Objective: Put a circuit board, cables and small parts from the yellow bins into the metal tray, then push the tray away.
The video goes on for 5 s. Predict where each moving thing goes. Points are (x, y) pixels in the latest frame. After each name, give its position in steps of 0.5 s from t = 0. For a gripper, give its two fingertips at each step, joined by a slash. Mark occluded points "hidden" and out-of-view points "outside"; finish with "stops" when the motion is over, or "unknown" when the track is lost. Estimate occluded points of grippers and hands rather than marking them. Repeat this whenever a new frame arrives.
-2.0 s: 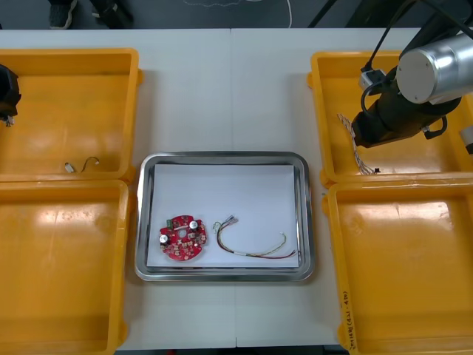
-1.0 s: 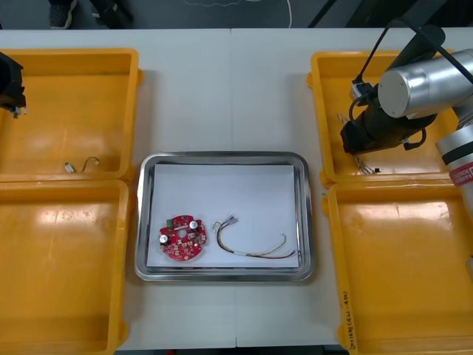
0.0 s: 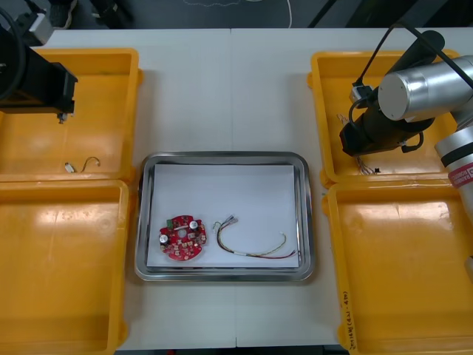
short wire with white connector: (61, 113) (104, 137) (139, 172) (152, 191) (161, 195) (164, 198) stops
twisted black-and-white cable: (357, 149) (358, 148) (359, 151) (358, 147) (350, 139) (341, 136) (335, 138) (328, 141) (309, 153) (285, 171) (262, 184)
robot's left gripper: (75, 110)/(70, 110) (118, 137)/(113, 138) (152, 175)/(147, 176) (163, 194)/(158, 195) (175, 195)/(170, 196) (178, 201)/(173, 202) (186, 200)/(165, 202) (178, 194)/(155, 197) (170, 164)/(147, 167) (131, 134)/(105, 136) (60, 118)/(31, 125)
robot's right gripper: (348, 150)/(354, 149) (350, 150)/(351, 150) (354, 155)/(355, 155) (360, 149)/(361, 149) (348, 142)/(349, 142) (332, 135)/(333, 135) (329, 141)/(330, 141) (326, 141)/(327, 141) (308, 153)/(309, 152) (282, 171)/(282, 171) (260, 186)/(261, 185)

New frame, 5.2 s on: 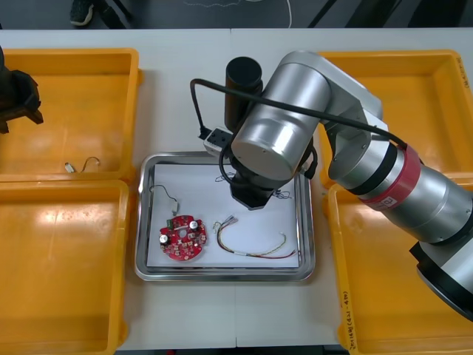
short wire with white connector: (81, 165) (81, 165) (81, 165) (81, 165) (81, 165) (81, 165) (81, 165) (81, 166) (81, 167) (81, 168) (67, 146)
twisted black-and-white cable: (253, 188) (247, 197) (246, 201) stops
robot's left gripper: (43, 121)/(14, 130) (28, 137)/outside (56, 140)/(31, 151) (70, 144)/(45, 149) (82, 151)/(59, 156) (83, 157)/(60, 162) (90, 158)/(68, 163) (89, 163)/(67, 168) (79, 166)/(74, 167) (77, 163)/(73, 164) (62, 138)/(57, 139)
robot's right gripper: (253, 189)/(254, 188) (246, 198)/(247, 197) (244, 202)/(244, 201) (243, 208)/(246, 201) (242, 215)/(251, 194) (258, 205)/(269, 183) (290, 185)/(304, 163) (331, 188)/(352, 173) (371, 195)/(395, 185) (386, 214)/(412, 208) (392, 217)/(418, 214)

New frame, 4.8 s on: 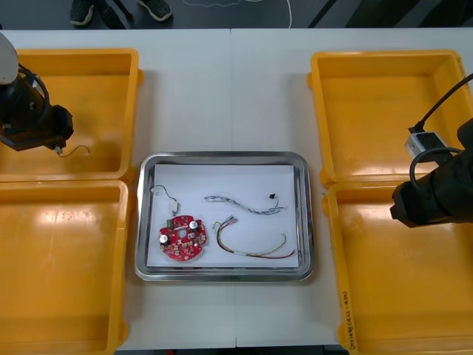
short wire with white connector: (72, 151) (58, 135) (67, 120) (107, 125) (156, 139) (186, 164) (192, 177) (195, 188) (198, 192) (202, 194) (202, 194)
robot's left gripper: (66, 144)/(62, 145) (50, 131)/(45, 132) (55, 108)/(49, 109) (112, 123)/(107, 125) (148, 131)/(143, 132) (180, 155)/(175, 156) (188, 179)/(183, 180) (187, 182)/(183, 183) (191, 186)/(186, 187) (198, 187)/(179, 191) (192, 189)/(168, 192)
robot's right gripper: (389, 215)/(416, 212) (392, 221)/(418, 218) (390, 223)/(417, 220) stops

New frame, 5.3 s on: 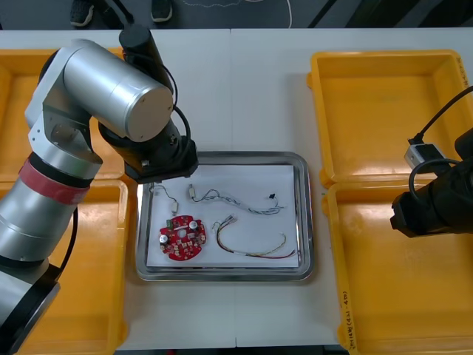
robot's left gripper: (189, 175)/(164, 180) (174, 146)/(148, 151) (111, 129)/(83, 134) (55, 127)/(25, 131) (14, 139)/outside (13, 175)/outside (10, 196)/outside (21, 208)/outside (19, 208)/outside stops
robot's right gripper: (389, 225)/(416, 222) (389, 225)/(416, 222) (389, 225)/(416, 222) (389, 225)/(416, 222) (389, 226)/(416, 222) (389, 226)/(416, 223) (385, 224)/(407, 214) (346, 225)/(364, 208) (297, 237)/(309, 212) (278, 245)/(285, 217) (239, 258)/(243, 230)

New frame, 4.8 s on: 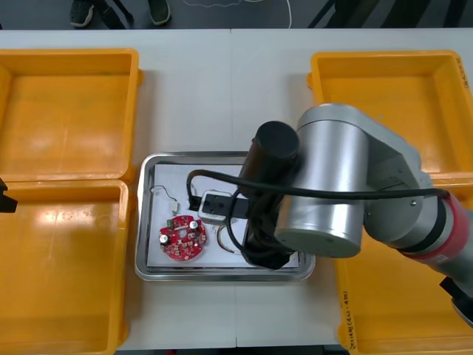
short wire with white connector: (166, 198) (166, 198) (166, 198) (166, 198) (166, 198) (166, 198) (166, 200) (162, 202) (163, 189) (170, 165) (174, 145)
short wire with white connector: (202, 194) (202, 194) (202, 194) (202, 194) (202, 194) (202, 194) (203, 196) (199, 195) (200, 181) (205, 160) (209, 140)
twisted black-and-white cable: hidden hidden (245, 204) (245, 204) (245, 204) (245, 204) (245, 206) (242, 203) (242, 189) (247, 168) (249, 149)
metal tray lined with paper: (225, 217) (225, 217) (225, 217) (225, 217) (225, 217) (225, 217) (225, 218) (222, 214) (223, 201) (226, 178) (228, 158)
round red circuit board: (183, 237) (183, 237) (183, 237) (183, 237) (183, 237) (183, 237) (183, 240) (180, 239) (181, 224) (185, 199) (188, 178)
multicoloured wire harness: (251, 241) (251, 241) (251, 241) (251, 241) (251, 241) (251, 241) (251, 243) (250, 239) (251, 223) (252, 200) (254, 180)
robot's right gripper: (252, 252)/(257, 224) (228, 266)/(229, 238) (218, 280)/(217, 253) (221, 291)/(219, 264) (219, 296)/(216, 269) (216, 295)/(214, 269) (216, 285)/(215, 273) (215, 282)/(215, 272) (217, 265)/(217, 256) (220, 239)/(220, 231) (221, 215)/(221, 208)

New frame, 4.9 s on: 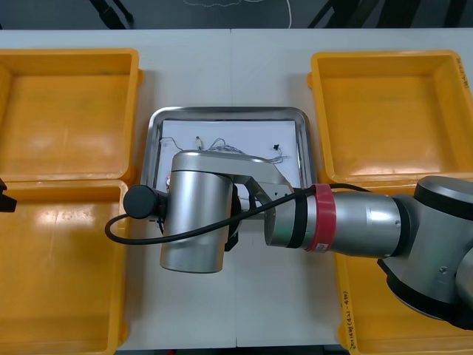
short wire with white connector: (174, 149) (172, 130) (171, 110) (174, 97) (175, 87) (177, 77) (178, 67) (179, 66) stops
short wire with white connector: (209, 144) (206, 124) (204, 104) hidden hidden hidden (210, 61) stops
twisted black-and-white cable: (250, 153) (246, 134) (243, 112) (245, 98) (245, 89) (246, 80) (246, 71) stops
metal tray lined with paper: (228, 162) (225, 142) (223, 121) (224, 106) (224, 95) (225, 85) (225, 75) stops
round red circuit board: (188, 182) (186, 160) (185, 139) (186, 124) (187, 114) (189, 105) (190, 95) stops
multicoloured wire harness: (254, 184) (251, 163) (248, 141) (249, 129) (249, 119) (250, 108) (250, 98) stops
robot's right gripper: (222, 220)/(222, 213) (218, 197)/(218, 191) (217, 173)/(217, 167) (217, 156)/(217, 151) (217, 140)/(217, 135) (218, 127)/(219, 122) (218, 121)/(218, 116) (220, 118)/(220, 114) (219, 121)/(220, 112) (222, 129)/(221, 106) (214, 140)/(213, 117)

